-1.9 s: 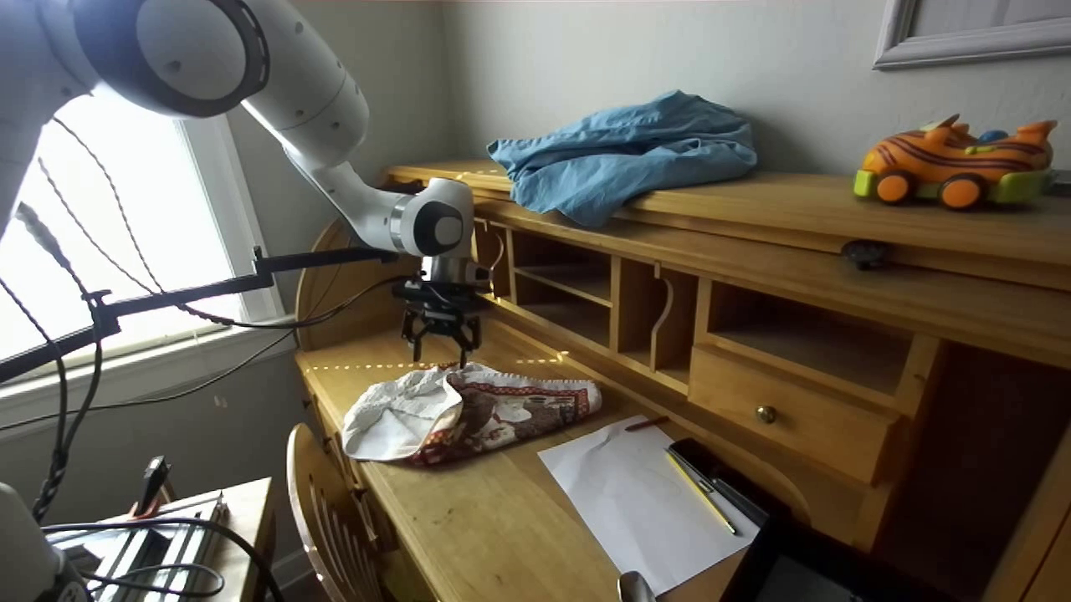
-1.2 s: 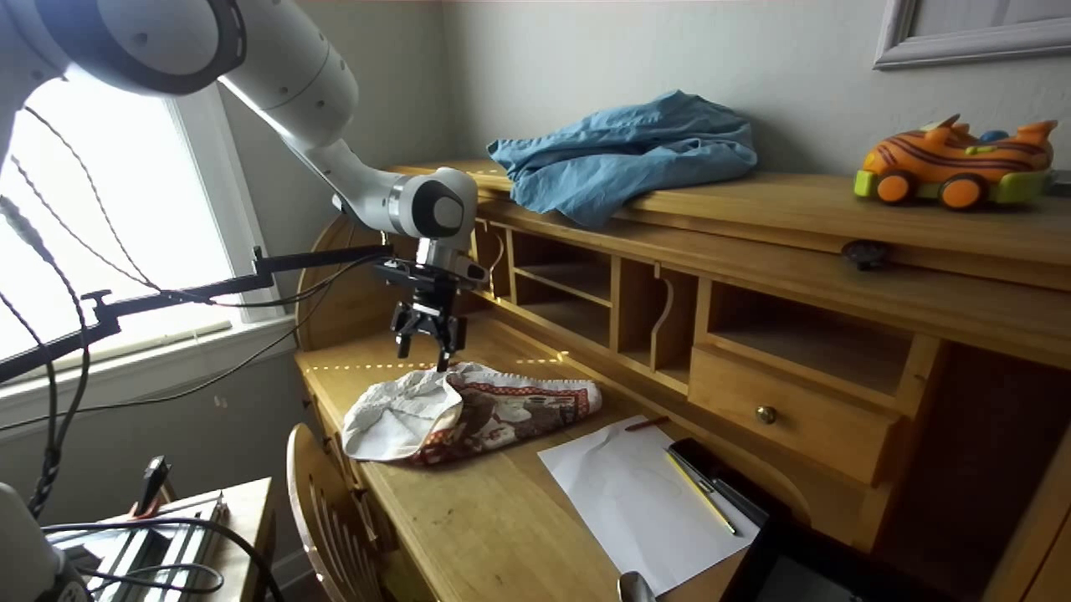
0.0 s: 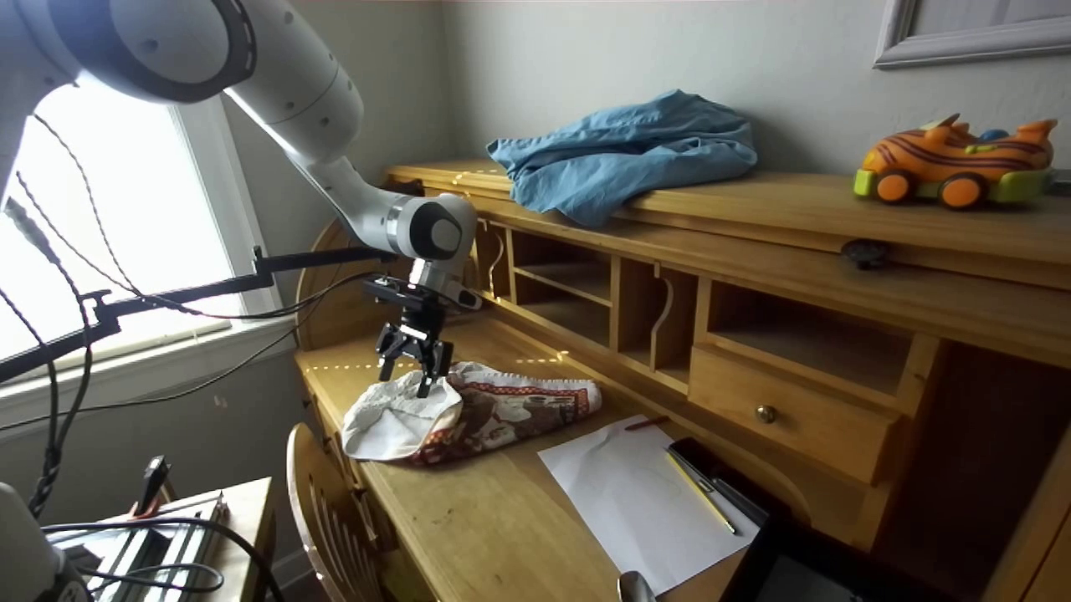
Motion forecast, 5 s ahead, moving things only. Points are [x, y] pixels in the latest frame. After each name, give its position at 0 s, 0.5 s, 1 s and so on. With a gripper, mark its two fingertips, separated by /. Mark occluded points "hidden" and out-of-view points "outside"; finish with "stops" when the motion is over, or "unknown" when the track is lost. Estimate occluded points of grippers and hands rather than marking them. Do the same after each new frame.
gripper: [422, 397]/[388, 382] [408, 403]/[373, 389] [401, 407]/[366, 393] [395, 413]/[359, 399] [387, 422]/[351, 407] [383, 425]/[347, 411] [375, 428]/[339, 414] [365, 437]/[337, 425] [354, 437]/[346, 433] [351, 435]/[347, 433] [350, 423]/[346, 421]

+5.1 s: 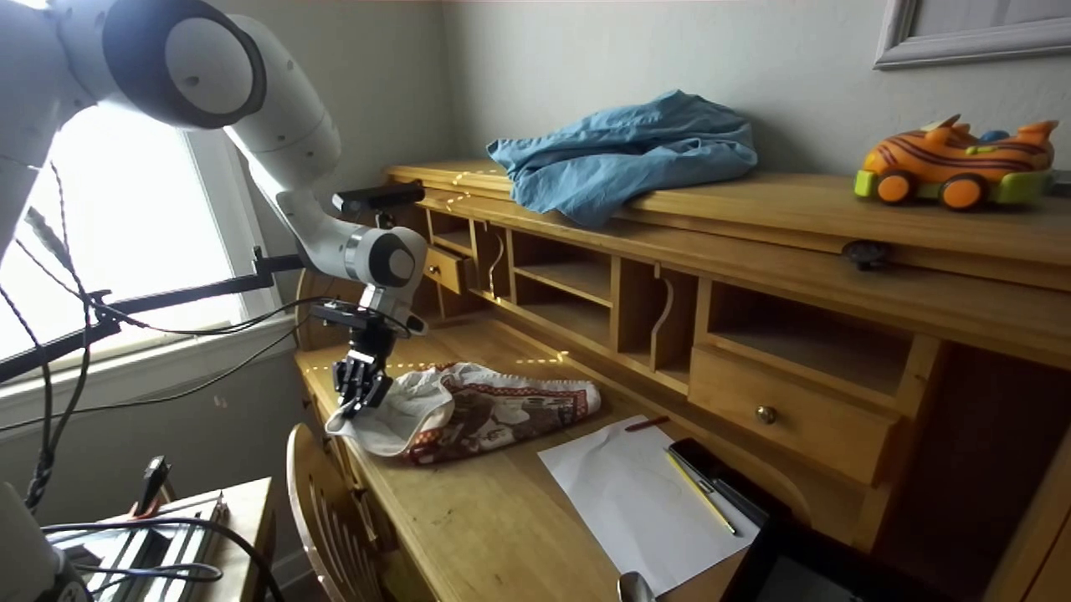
red and white patterned towel: [460, 413] [458, 417] [456, 421] [454, 425] [459, 426] [469, 426] [480, 426] [491, 424] [504, 420] stops
gripper: [349, 421]/[345, 420] [349, 422]/[346, 421] [342, 418]/[339, 417] [335, 419]/[333, 418] [348, 421]/[345, 420] [383, 414]/[381, 414] [413, 401]/[411, 401] [444, 388]/[442, 389] [470, 373]/[467, 374] [472, 373]/[470, 375] [485, 373]/[482, 374]

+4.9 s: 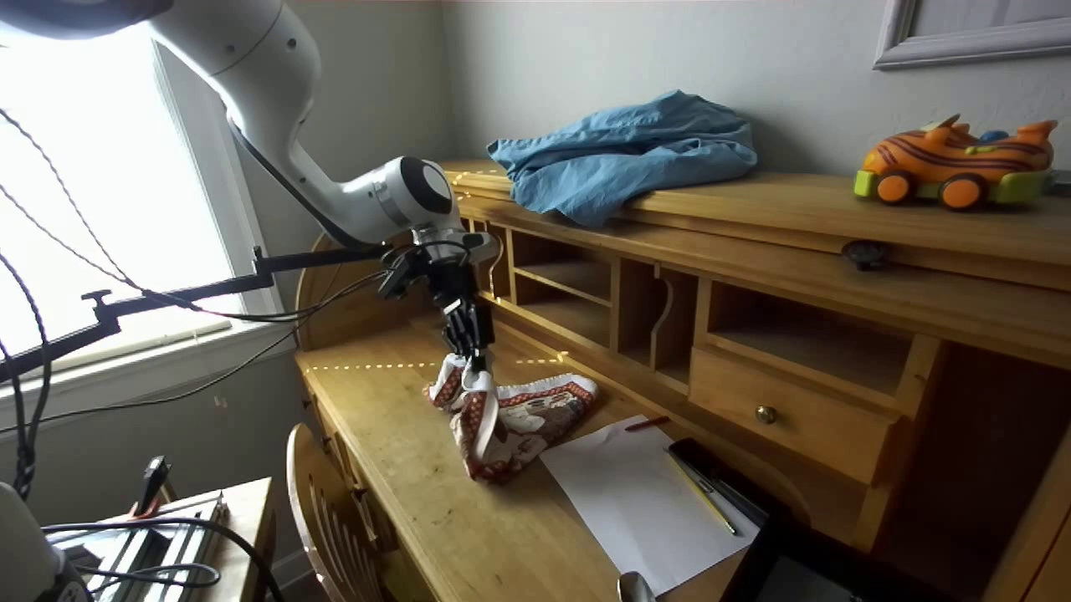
gripper: [483, 373]/[480, 374] [499, 378]/[497, 379] [515, 384]/[512, 385] [523, 379]/[520, 381] [534, 379]/[531, 380] [539, 380]/[536, 382] [547, 383]/[544, 385] stops

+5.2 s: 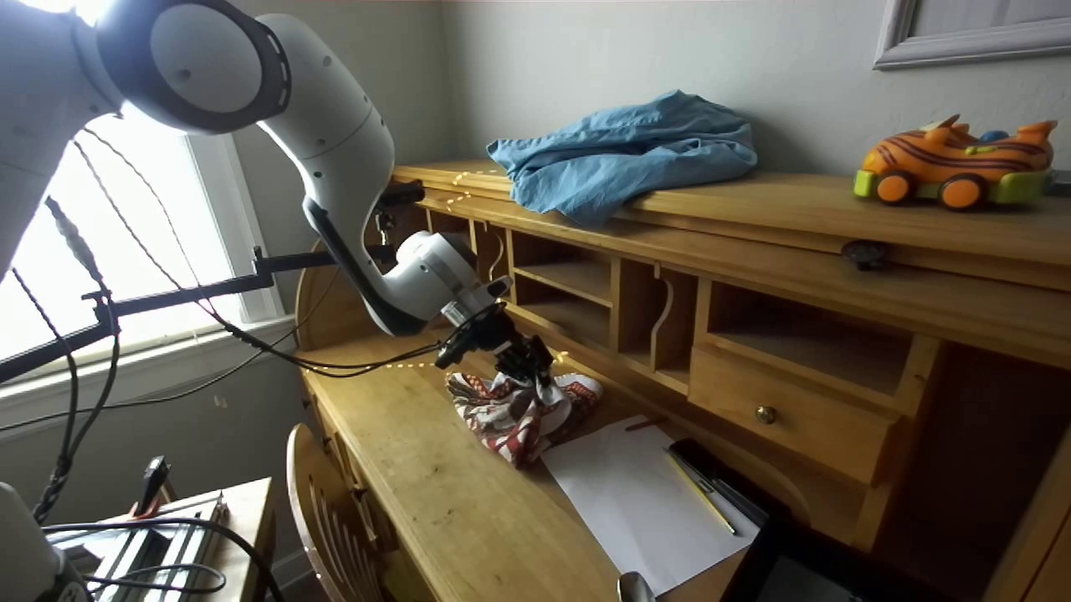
red and white patterned towel: [522, 415] [521, 414] [520, 413] [516, 413] [509, 413] [487, 424] [478, 442] [474, 445] stops
gripper: [550, 385]/[547, 387] [553, 385]/[546, 388] [556, 374]/[537, 385] [548, 372]/[525, 384] [526, 393]/[505, 395] [494, 420]/[481, 414] [484, 445]/[473, 440] [475, 435]/[466, 431] [460, 410]/[454, 409] [459, 395]/[452, 396] [465, 386]/[455, 385]

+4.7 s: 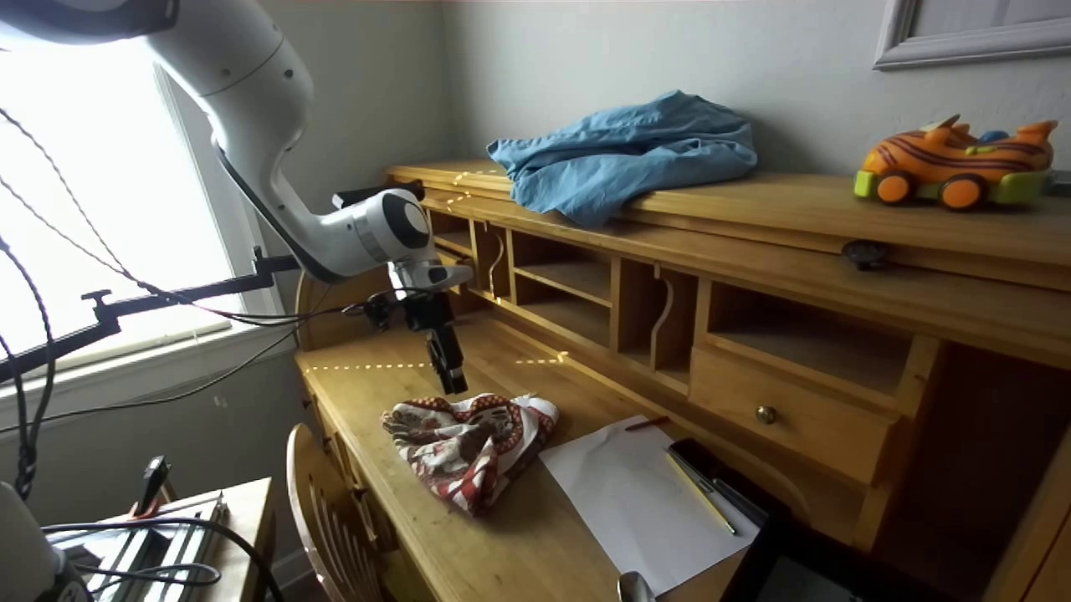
gripper: [463, 390]/[454, 391] [467, 388]/[456, 385] [471, 406]/[456, 396] [462, 414]/[448, 396] [449, 419]/[439, 403] [447, 416]/[445, 412] [455, 407]/[454, 405] [465, 399]/[463, 396] [475, 398]/[470, 394] [475, 401]/[458, 391] [470, 393]/[454, 384]

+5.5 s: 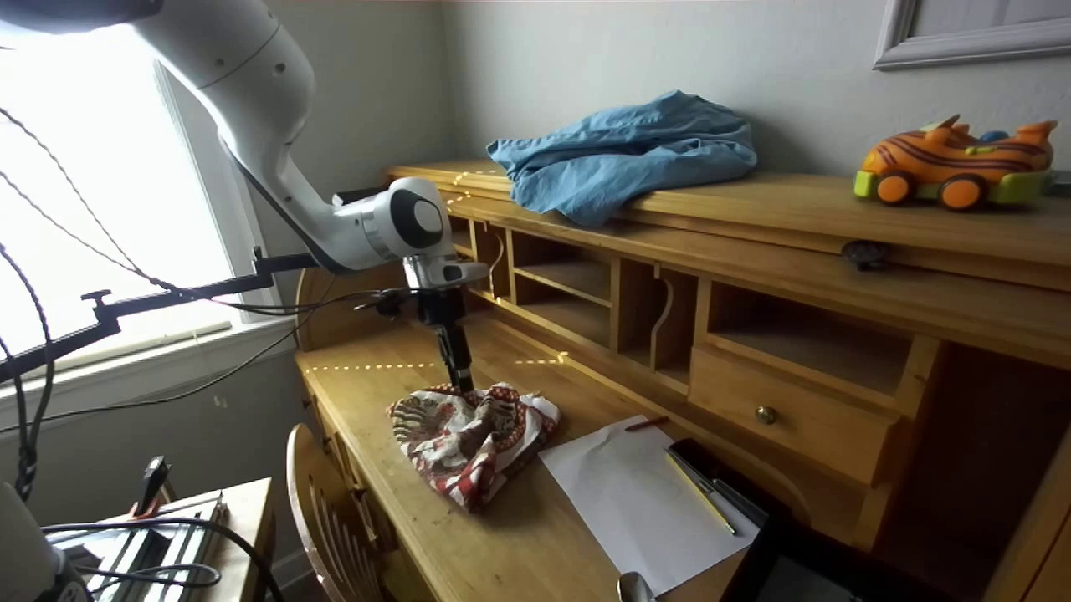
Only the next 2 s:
gripper: [468, 390]/[460, 384] [469, 389]/[467, 378] [470, 399]/[469, 376] [467, 393]/[460, 364] [449, 411]/[442, 379]

